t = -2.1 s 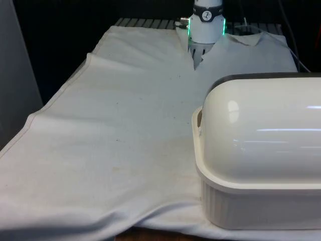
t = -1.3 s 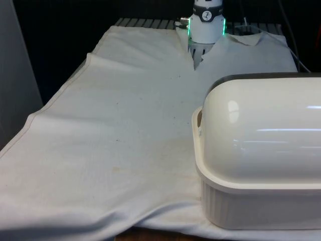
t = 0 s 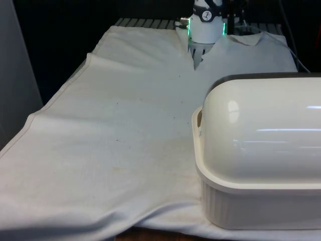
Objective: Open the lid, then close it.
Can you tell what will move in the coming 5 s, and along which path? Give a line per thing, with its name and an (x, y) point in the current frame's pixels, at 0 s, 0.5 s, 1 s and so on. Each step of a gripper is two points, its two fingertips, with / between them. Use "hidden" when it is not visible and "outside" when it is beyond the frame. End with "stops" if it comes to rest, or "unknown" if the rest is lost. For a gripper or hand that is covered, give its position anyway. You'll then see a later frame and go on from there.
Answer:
black robot gripper: (229, 35)/(232, 35) (241, 54)/(245, 54) (247, 57)/(251, 57) (257, 60)/(261, 60) (268, 67)/(272, 67) (273, 77)/(277, 77) (263, 94)/(267, 94) (263, 95)/(267, 95) (265, 95)/(269, 95) (270, 95)/(274, 95) (274, 95)/(278, 95)

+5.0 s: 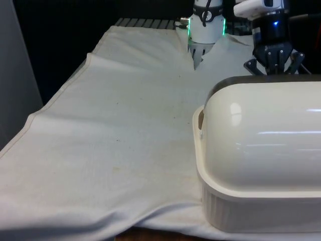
tinted lid with copper handle: (267, 96) (267, 97) (268, 101) (268, 110) stops
black robot gripper: (274, 95)/(278, 95) (281, 88)/(285, 88) (290, 80)/(294, 80) (301, 79)/(306, 79) (306, 71)/(311, 70) (307, 49)/(312, 49) (306, 43)/(312, 43) (306, 49)/(311, 49) (306, 60)/(312, 60) (306, 72)/(312, 71) (304, 78)/(309, 78)

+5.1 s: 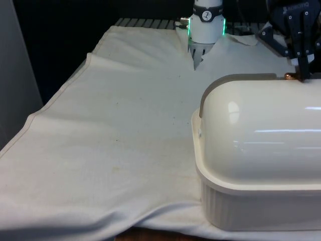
white domed storage box: (262, 153) (261, 150) (262, 146) (262, 146) stops
tinted lid with copper handle: (268, 110) (267, 106) (267, 101) (268, 101) (268, 103) (269, 103) (269, 103) (268, 102) (268, 100) (267, 95) (267, 92)
black robot gripper: (303, 80)/(308, 79) (300, 77)/(305, 77) (298, 72)/(303, 72) (301, 74)/(306, 73) (304, 76)/(309, 76) (305, 77)/(310, 76) (306, 73)/(311, 73) (308, 70)/(312, 69) (306, 73)/(310, 73) (301, 75)/(305, 75) (292, 77)/(296, 77)

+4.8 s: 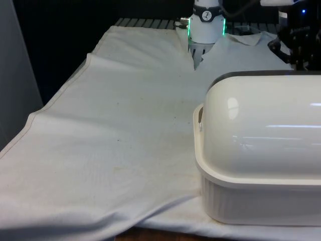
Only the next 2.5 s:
black robot gripper: (298, 76)/(302, 76) (282, 77)/(286, 77) (268, 77)/(272, 77) (257, 76)/(260, 76) (246, 76)/(249, 76) (237, 75)/(240, 75)

